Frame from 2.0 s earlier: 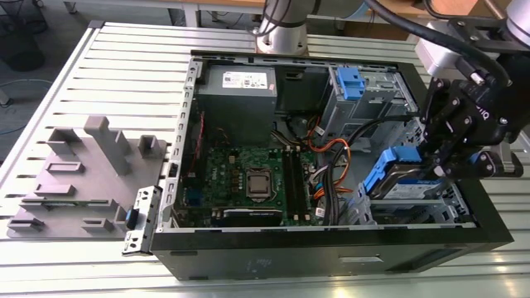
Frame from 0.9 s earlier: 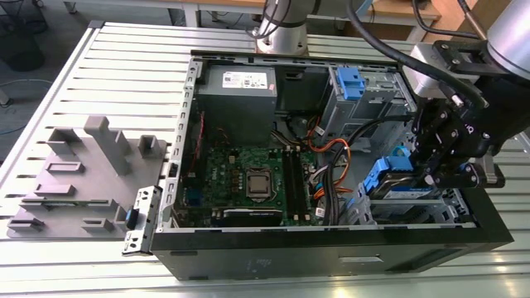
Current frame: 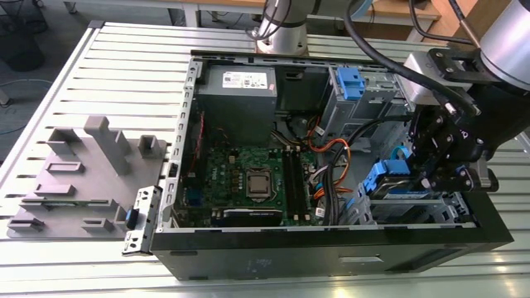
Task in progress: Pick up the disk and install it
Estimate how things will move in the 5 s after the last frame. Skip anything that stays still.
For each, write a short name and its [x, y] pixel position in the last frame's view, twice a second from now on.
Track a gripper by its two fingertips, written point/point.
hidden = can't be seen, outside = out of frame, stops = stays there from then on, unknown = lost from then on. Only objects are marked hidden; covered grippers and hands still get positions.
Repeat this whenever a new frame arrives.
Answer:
hard disk in blue caddy: [401, 185] [400, 186] [399, 187] [399, 190] [398, 196] stops

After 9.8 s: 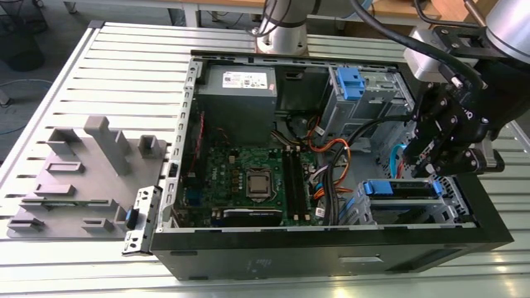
black robot gripper: [404, 155]/[413, 176] [406, 153]/[415, 175] [407, 152]/[416, 175] [408, 152]/[417, 175] [407, 154]/[416, 176] [407, 155]/[415, 178] [406, 157]/[414, 179] [405, 160]/[412, 179] [406, 165]/[409, 175] stops

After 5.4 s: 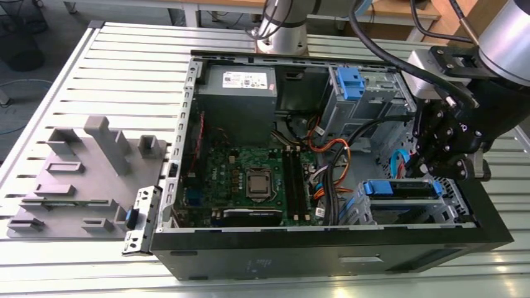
black robot gripper: [406, 170]/[408, 175] [405, 172]/[408, 178] [404, 174]/[407, 180] [403, 176]/[406, 182] stops

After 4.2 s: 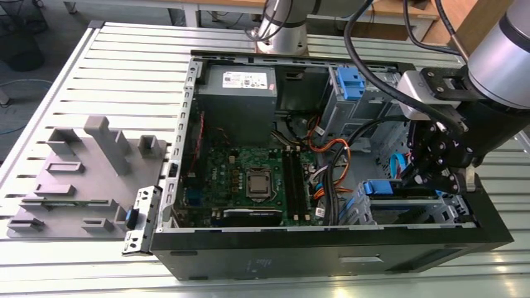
black robot gripper: [401, 179]/[403, 185] [400, 179]/[403, 185] [400, 179]/[403, 185] [400, 180]/[402, 185] [401, 175]/[405, 184] [404, 170]/[410, 182] [406, 167]/[412, 180] [407, 167]/[412, 180] [406, 167]/[412, 180] [408, 167]/[414, 180] [412, 167]/[418, 180]

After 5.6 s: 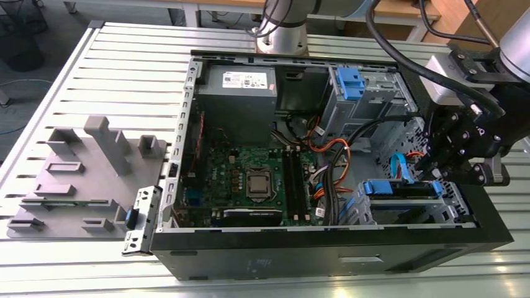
black robot gripper: [415, 167]/[421, 180] [423, 166]/[429, 179] [423, 166]/[429, 179] [423, 165]/[429, 179] [422, 163]/[431, 179] [424, 161]/[432, 177] [423, 159]/[433, 174] [422, 154]/[431, 170] stops

